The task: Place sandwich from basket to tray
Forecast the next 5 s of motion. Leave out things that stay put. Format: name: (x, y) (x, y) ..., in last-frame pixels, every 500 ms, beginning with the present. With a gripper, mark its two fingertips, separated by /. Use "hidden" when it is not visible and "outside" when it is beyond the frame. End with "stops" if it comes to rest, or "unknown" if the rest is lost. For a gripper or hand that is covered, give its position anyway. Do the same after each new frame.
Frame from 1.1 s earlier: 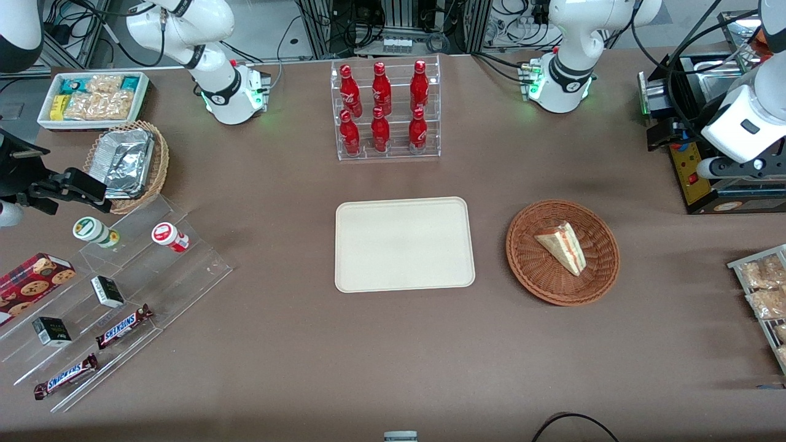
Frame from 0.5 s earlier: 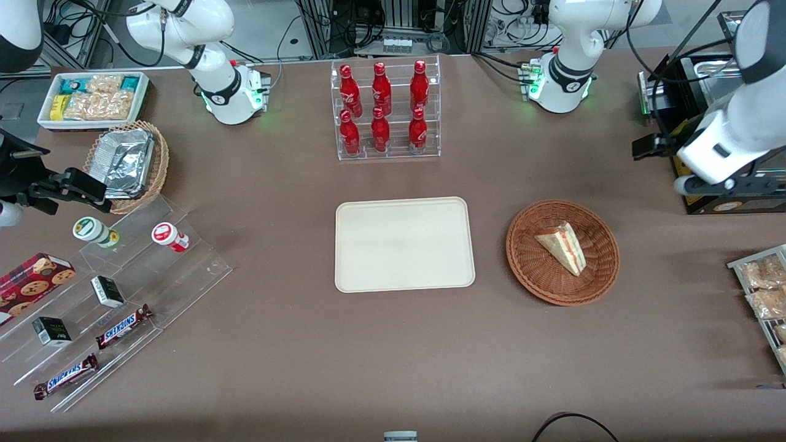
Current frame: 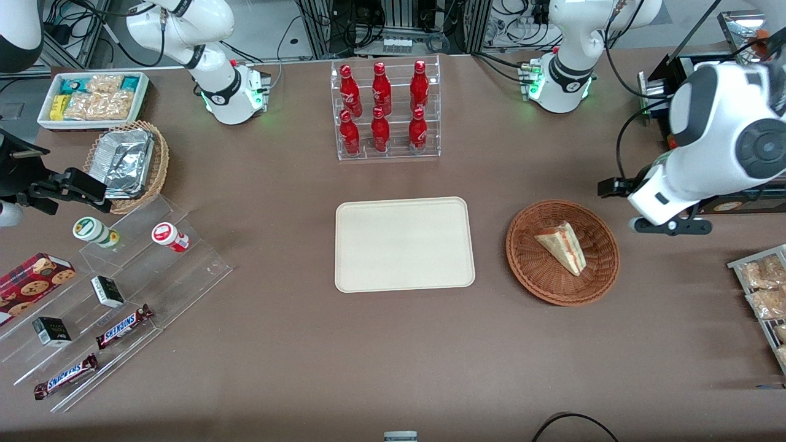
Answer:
wrapped triangular sandwich: (562, 247) (562, 247) (562, 247) (562, 249) (562, 251) (562, 251) (562, 252) (543, 238) (490, 236) (441, 238) (413, 243)
gripper: (605, 193)/(647, 194) (577, 212)/(614, 212) (566, 223)/(599, 210) (558, 234)/(582, 211) (555, 241)/(576, 218) (549, 243)/(567, 222) (555, 237)/(560, 232) (541, 220)/(545, 217) (487, 212)/(491, 210) (434, 213)/(438, 212) (403, 223)/(407, 221)

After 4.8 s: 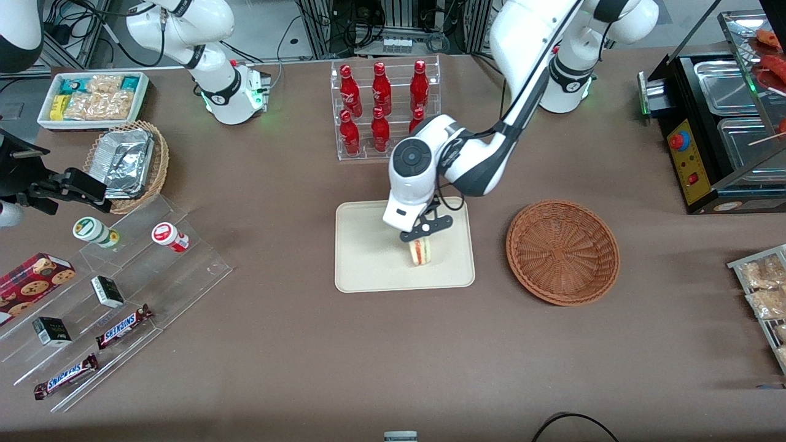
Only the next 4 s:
gripper: (412, 220)/(416, 219) (399, 226)/(404, 224) (386, 227)/(409, 218) (398, 211)/(433, 199) (447, 219)/(484, 208) (499, 213)/(540, 205) (561, 187)/(606, 184) (620, 168)/(668, 168) unknown

